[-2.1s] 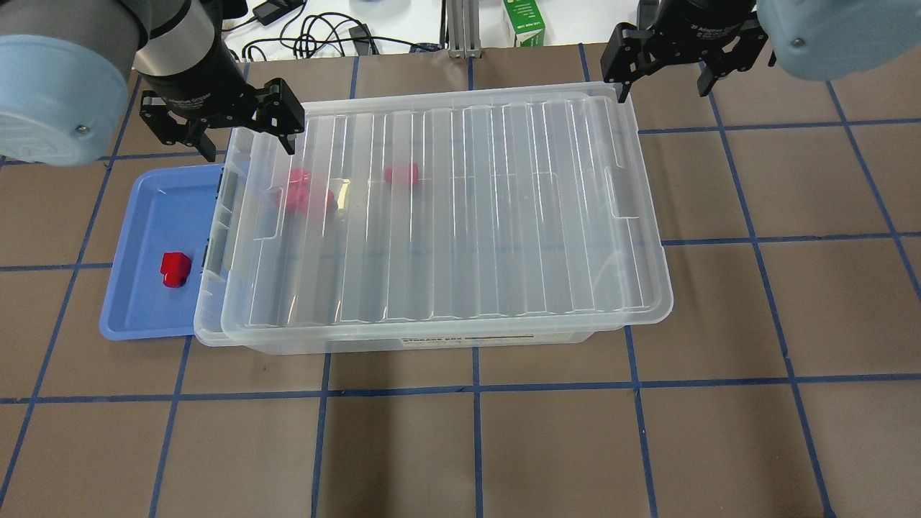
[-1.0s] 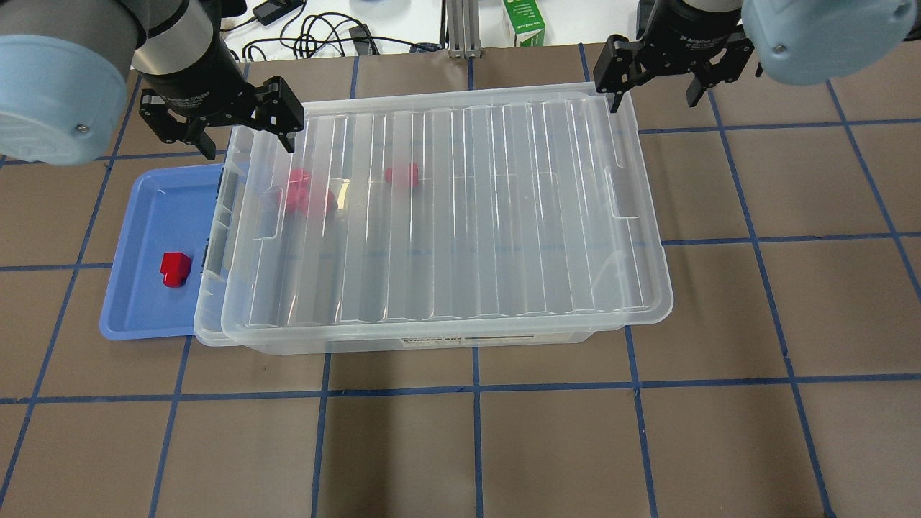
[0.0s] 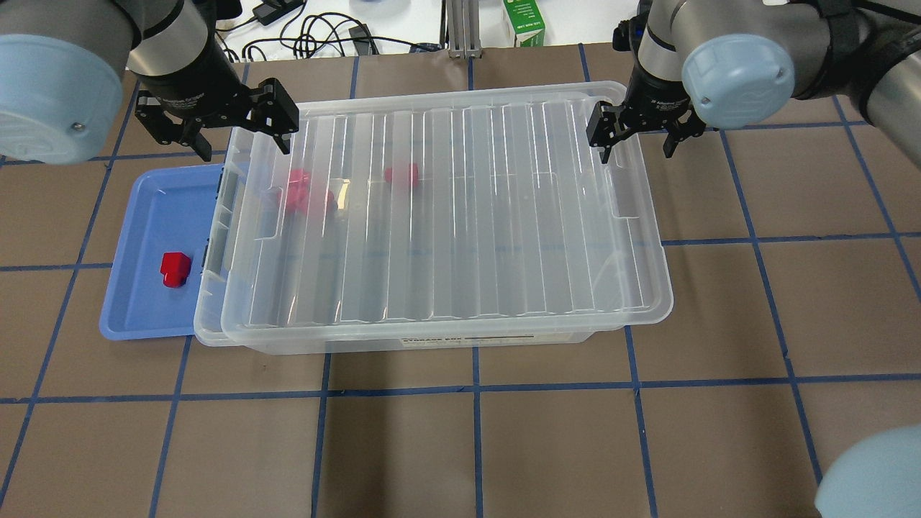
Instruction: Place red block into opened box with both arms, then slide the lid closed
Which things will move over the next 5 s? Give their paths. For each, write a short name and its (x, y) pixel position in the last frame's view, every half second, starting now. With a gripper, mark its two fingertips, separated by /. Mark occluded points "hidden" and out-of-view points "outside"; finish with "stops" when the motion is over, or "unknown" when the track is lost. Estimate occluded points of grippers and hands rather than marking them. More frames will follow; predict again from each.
clear plastic lid: (445, 207) (454, 207) (458, 207) (485, 205) (533, 203) (575, 203) (583, 201) stops
red block: (176, 269) (176, 269) (176, 269) (176, 269) (176, 269) (176, 269) (176, 269) (175, 269) (176, 266) (210, 244) (243, 221)
robot's left gripper: (212, 155)/(284, 148) (146, 157)/(218, 153) (83, 169)/(146, 162) (98, 190)/(151, 185) (114, 222)/(162, 216) (137, 242)/(182, 236) (140, 246)/(185, 241) (147, 255)/(189, 249) (163, 262)/(188, 257) (129, 217)/(147, 215) (180, 152)/(202, 149)
robot's right gripper: (606, 156)/(665, 151) (619, 164)/(677, 160) (630, 164)/(687, 158) (664, 160)/(721, 152) (714, 157)/(771, 148) (756, 156)/(812, 145) (764, 154)/(821, 141) (766, 139)/(825, 127) (789, 122)/(856, 107) (735, 123)/(811, 113) (604, 130)/(679, 127)

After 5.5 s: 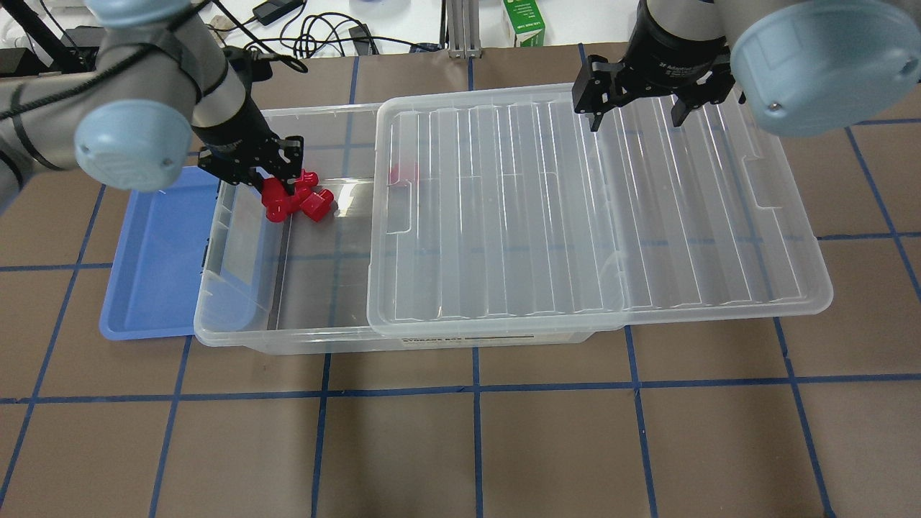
clear plastic lid: (584, 201) (584, 201) (584, 201) (584, 201) (584, 201) (584, 201) (584, 201) (584, 201) (575, 201) (564, 201) (524, 203)
red block: (275, 200) (305, 240) (323, 260) stops
robot's left gripper: (269, 193)/(290, 190) (303, 247)/(322, 244) (303, 256)/(330, 252) (277, 219)/(330, 212) (228, 163)/(294, 156) (187, 137)/(261, 130) (186, 128)/(259, 121) (170, 126)/(243, 116) stops
robot's right gripper: (596, 124)/(672, 120) (596, 126)/(671, 122) (596, 126)/(672, 122) (605, 121)/(681, 117) (704, 102)/(780, 95) (819, 110)/(893, 97) (838, 145)/(901, 134) (819, 167)/(879, 162) (802, 176)/(861, 172) (773, 177)/(830, 174) (730, 173)/(787, 170)

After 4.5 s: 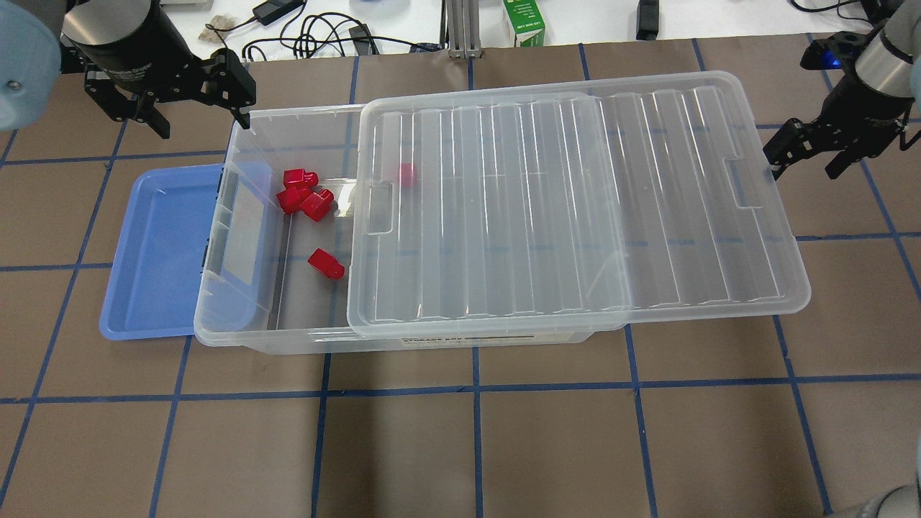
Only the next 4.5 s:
clear plastic lid: (564, 201) (523, 203) (477, 205) (444, 207) (432, 207) stops
robot's right gripper: (772, 177)/(829, 174) (729, 173)/(786, 170) (681, 175)/(738, 171) (647, 180)/(704, 175) (639, 169)/(698, 165) (655, 132)/(723, 124) (608, 133)/(683, 127) stops

